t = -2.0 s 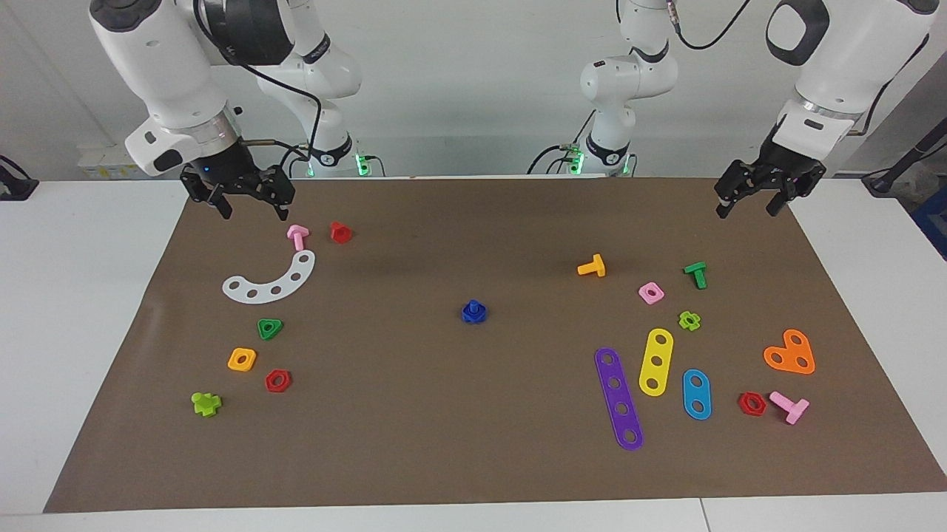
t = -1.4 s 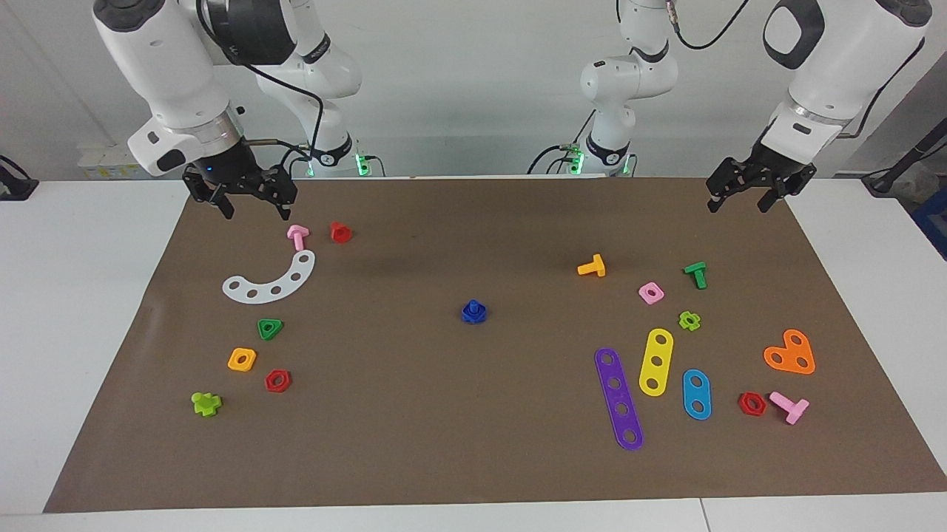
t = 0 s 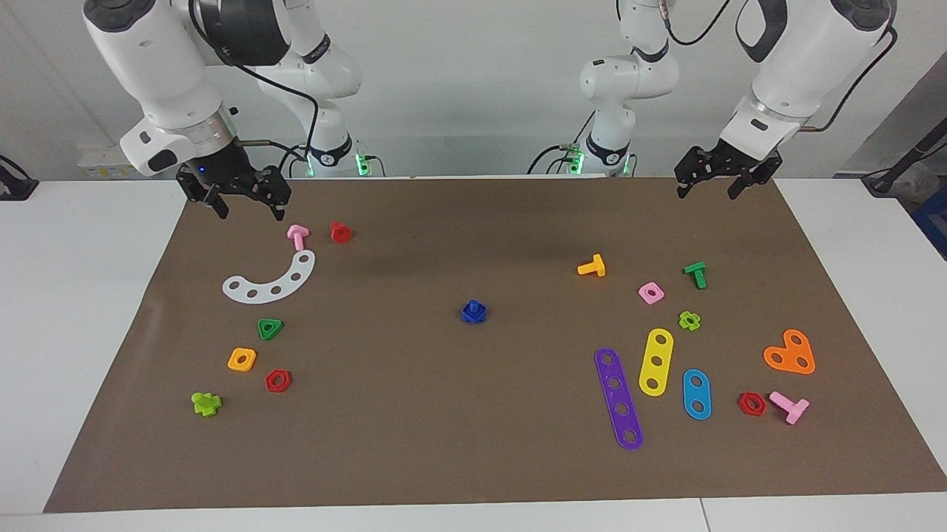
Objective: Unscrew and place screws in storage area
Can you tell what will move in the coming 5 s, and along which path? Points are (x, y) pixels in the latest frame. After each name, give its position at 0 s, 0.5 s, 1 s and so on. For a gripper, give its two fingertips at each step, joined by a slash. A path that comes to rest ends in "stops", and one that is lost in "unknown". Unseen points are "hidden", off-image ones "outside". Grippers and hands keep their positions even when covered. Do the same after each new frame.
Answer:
robot's left gripper: (683, 193)/(730, 193) (672, 194)/(720, 194) (663, 196)/(711, 196) (654, 198)/(702, 200) (623, 211)/(671, 211) (556, 251)/(599, 249) (499, 269)/(541, 268) (457, 299)/(496, 297) (458, 311)/(494, 309) stops

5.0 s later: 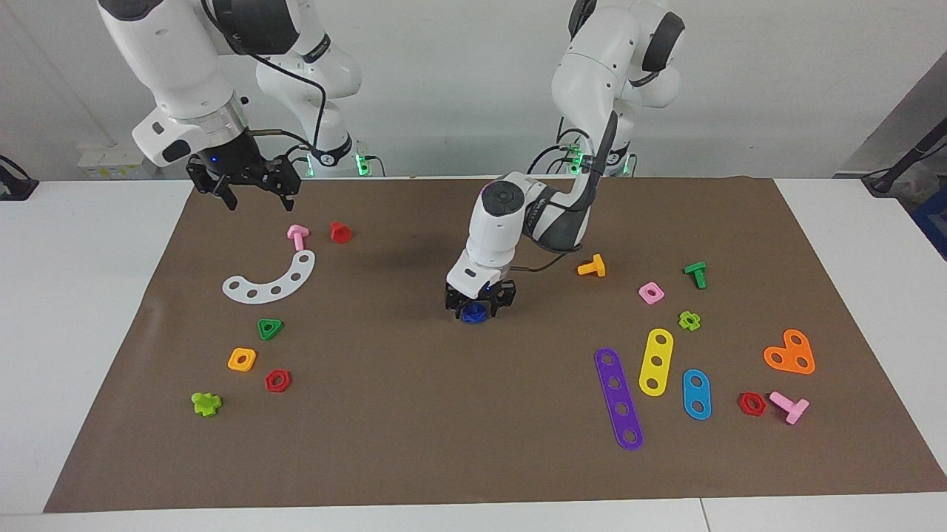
blue square nut: (473, 310) (474, 310) (475, 310) (477, 310) (489, 312) (553, 335) (601, 335) (604, 326) stops
robot's left gripper: (456, 315)/(489, 313) (455, 312)/(484, 310) (461, 315)/(485, 314) (464, 312)/(487, 311) (475, 316)/(500, 312) (553, 342)/(578, 338) (597, 333)/(622, 335) (591, 318)/(628, 324) (637, 302)/(678, 305) (697, 252)/(742, 250) (708, 204)/(759, 203)
robot's right gripper: (235, 205)/(287, 206) (235, 205)/(287, 206) (235, 205)/(287, 206) (234, 205)/(286, 206) (235, 207)/(288, 208) (262, 220)/(315, 219) (373, 246)/(420, 245) (422, 272)/(465, 271) (433, 298)/(472, 297) (455, 312)/(489, 310) (467, 316)/(481, 315)

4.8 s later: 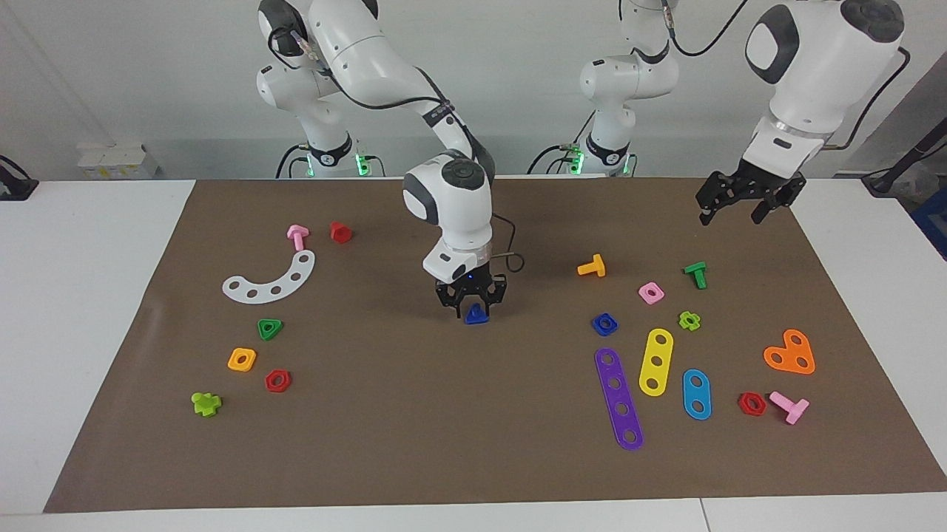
blue triangular-head screw: (475, 315) (470, 319) (411, 327) (342, 333) (316, 332) stops
robot's right gripper: (460, 316)/(485, 314) (470, 316)/(478, 315) (410, 331)/(419, 332) (329, 331)/(337, 332) (305, 331)/(313, 332) (301, 328)/(311, 330) (279, 317)/(317, 325) (248, 270)/(293, 277) (203, 210)/(257, 210) (207, 206)/(262, 206) (213, 207)/(268, 207)

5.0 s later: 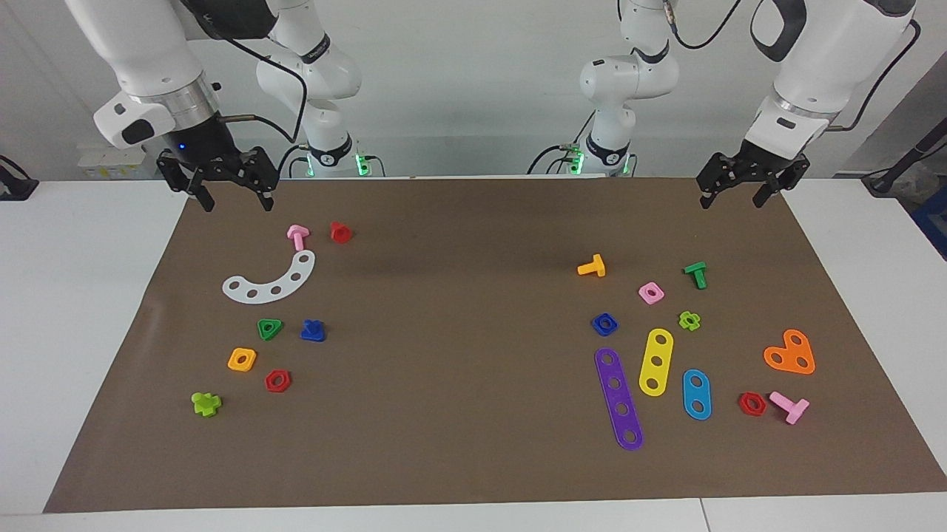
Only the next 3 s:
robot's right gripper: (213, 207)/(267, 207) (240, 204)/(295, 206) (231, 194)/(286, 197) stops

